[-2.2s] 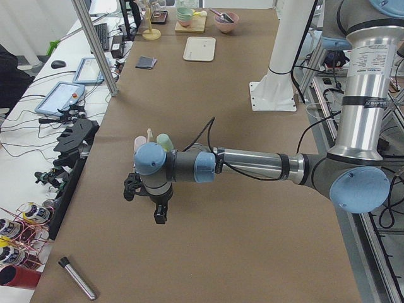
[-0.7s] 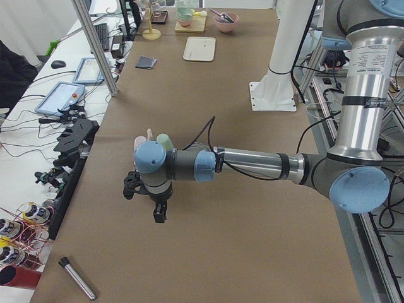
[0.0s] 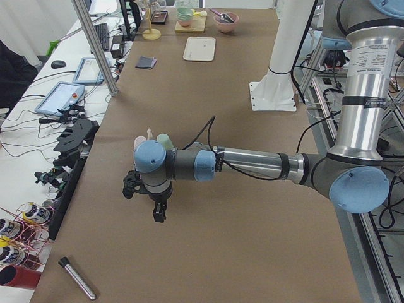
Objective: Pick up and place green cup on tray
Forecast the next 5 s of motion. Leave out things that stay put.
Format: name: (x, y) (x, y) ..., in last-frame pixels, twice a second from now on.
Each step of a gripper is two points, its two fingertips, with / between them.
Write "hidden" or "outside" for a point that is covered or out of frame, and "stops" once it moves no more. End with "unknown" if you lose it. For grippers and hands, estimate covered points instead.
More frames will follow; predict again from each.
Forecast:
robot's left gripper: (163, 217)/(167, 194) (160, 209)/(166, 187) (157, 184)/(166, 164) (156, 153)/(171, 142) (156, 133)/(176, 133) (167, 118)/(185, 126) (170, 120)/(182, 135) (170, 127)/(176, 143) (171, 125)/(175, 140) (170, 129)/(173, 143) (169, 133)/(172, 146)
robot's right gripper: outside (197, 2)/outside (190, 9)/(191, 6) (185, 18)/(188, 16) (185, 25)/(188, 23) (194, 33)/(195, 30) (197, 38)/(197, 36) (198, 39)/(198, 38) stops

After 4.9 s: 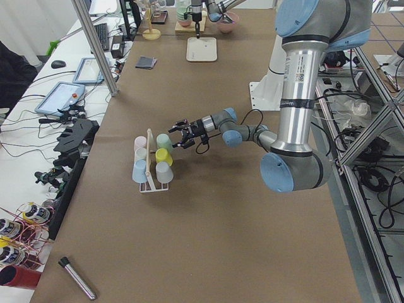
green cup: (165, 143) (165, 143) (165, 143) (165, 143) (165, 143) (164, 142) (163, 140) (162, 139) (161, 137) (162, 135) (163, 131)
cream rectangular tray: (201, 49) (197, 51) (192, 53) (188, 63) (183, 76) (183, 86) (189, 89) (196, 92) (200, 94) stops
robot's left gripper: (169, 132)/(172, 146) (168, 134)/(171, 148) (167, 137)/(171, 150) (165, 138)/(169, 151) (164, 138)/(168, 151) (162, 138)/(166, 151) (161, 141)/(164, 152) (160, 140)/(163, 149) (160, 135)/(161, 144) (160, 134)/(162, 144) (161, 130)/(163, 141)
robot's right gripper: (199, 40)/(199, 40) (197, 40)/(197, 40) (190, 42)/(190, 42) (184, 52)/(184, 51) (181, 65)/(181, 64) (186, 76)/(186, 75) (193, 80)/(193, 80) (196, 79)/(196, 79) stops

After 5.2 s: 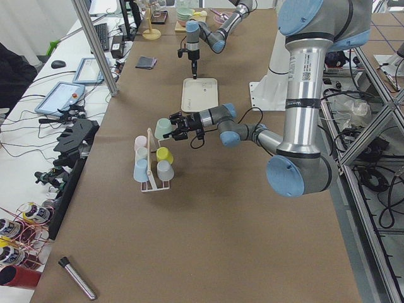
green cup: (163, 129) (165, 113) (167, 97) (175, 89) (184, 84) (191, 81) (193, 83) (195, 84) (197, 85) stops
robot's left gripper: (161, 127)/(163, 137) (161, 112)/(162, 124) (162, 89)/(164, 102) (171, 86)/(177, 92) (184, 81)/(193, 81) (187, 82)/(195, 80) (188, 84)/(196, 81) (193, 83)/(201, 80) (195, 85)/(204, 82) stops
robot's right gripper: (196, 80)/(196, 79) (188, 69)/(190, 66) (178, 52)/(181, 48) (178, 45)/(180, 42) (179, 34)/(181, 30) (182, 18)/(183, 13) (191, 10)/(191, 4) (196, 11)/(196, 5) stops

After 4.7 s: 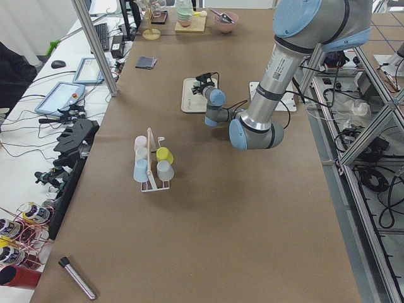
robot's left gripper: (195, 87)/(204, 84) (196, 86)/(205, 83) (197, 84)/(206, 81) (197, 85)/(206, 82) (196, 86)/(207, 82) (196, 87)/(207, 83) (195, 88)/(208, 84) (195, 83)/(208, 79) (189, 69)/(203, 66) (172, 72)/(185, 68) (159, 73)/(171, 69)

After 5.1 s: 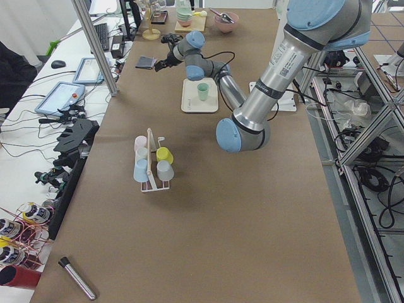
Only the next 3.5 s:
robot's left gripper: (156, 71)/(169, 67) (138, 88)/(151, 82) (127, 124)/(135, 110) (152, 180)/(151, 159) (184, 209)/(180, 187) (194, 226)/(192, 203) (190, 235)/(190, 211) (189, 235)/(189, 211)

